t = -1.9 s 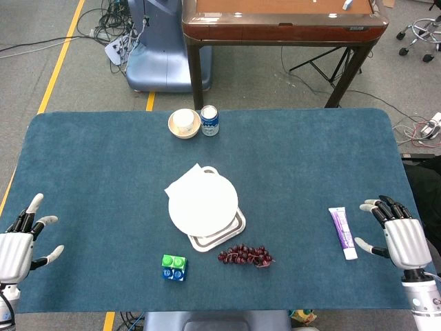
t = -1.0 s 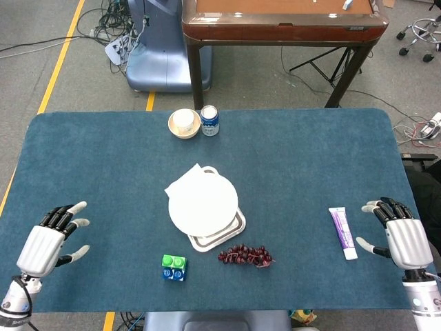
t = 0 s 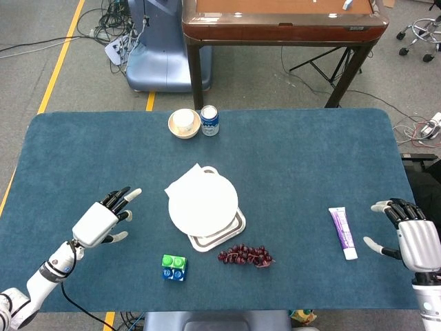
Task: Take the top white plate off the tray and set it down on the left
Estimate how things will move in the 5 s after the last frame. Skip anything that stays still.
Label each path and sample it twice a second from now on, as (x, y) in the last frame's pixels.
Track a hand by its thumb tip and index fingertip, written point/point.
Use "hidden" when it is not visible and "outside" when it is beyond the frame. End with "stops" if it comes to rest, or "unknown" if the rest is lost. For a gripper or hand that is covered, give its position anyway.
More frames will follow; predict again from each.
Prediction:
left robot hand: (127, 234)/(130, 219) (138, 230)/(148, 211) (146, 228)/(155, 212) (152, 228)/(161, 212) (158, 227)/(167, 212) (161, 226)/(170, 211) (163, 225)/(173, 210) (164, 226)/(174, 209) stops
right robot hand: (365, 238)/(371, 208) (372, 237)/(381, 206) (381, 235)/(392, 205) (388, 234)/(401, 204) (396, 234)/(411, 203) (400, 233)/(416, 203) stops

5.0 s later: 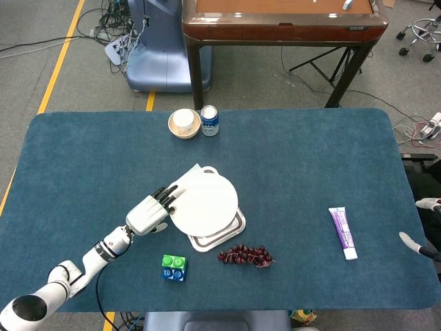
white round plate: (203, 203) (203, 203) (203, 203) (203, 203) (204, 203) (203, 203) (201, 203) (198, 203) (194, 203) (197, 202) (203, 200)
white paper napkin: (193, 192) (193, 192) (193, 192) (193, 192) (193, 192) (193, 193) (192, 193) (189, 195) (187, 198) stops
left robot hand: (167, 225)/(175, 210) (168, 223)/(175, 211) (169, 222)/(176, 211) (171, 221)/(177, 211) (173, 221)/(179, 212) (174, 219)/(180, 212) (173, 218)/(178, 212) (171, 217)/(173, 212) (168, 218)/(169, 212) (170, 218)/(172, 212) (175, 215)/(178, 210)

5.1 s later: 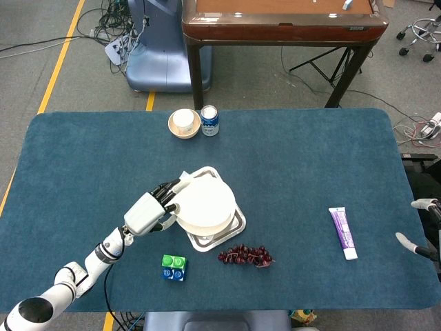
white round plate: (203, 200) (203, 198) (199, 197) (187, 194) (167, 181) (143, 168) (125, 169) (112, 173) (107, 179) (106, 184) (106, 191)
left robot hand: (176, 214)/(178, 210) (176, 210)/(178, 205) (177, 205)/(179, 200) (167, 195)/(169, 191) (149, 182)/(150, 178) (126, 173)/(126, 168) (111, 174)/(111, 169) (103, 179)/(103, 173) (98, 185)/(98, 178) (98, 198)/(101, 184) (97, 210)/(101, 192)
right robot hand: (396, 234)/(411, 203) (396, 234)/(410, 204) (396, 234)/(410, 204) (393, 234)/(408, 204) (392, 234)/(406, 205) stops

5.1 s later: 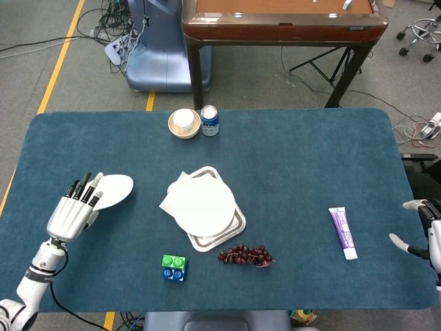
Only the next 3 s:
white round plate: (106, 192) (108, 199) (109, 204) stops
left robot hand: (97, 212)/(101, 193) (103, 221)/(108, 200) (106, 229)/(113, 203) (103, 234)/(109, 204) (88, 245)/(87, 213) (78, 255)/(75, 225) (73, 254)/(70, 225)
right robot hand: (390, 234)/(403, 205) (389, 234)/(403, 205) (390, 234)/(403, 205) (391, 234)/(404, 205) (388, 235)/(401, 205) (385, 235)/(396, 205) (382, 235)/(394, 205)

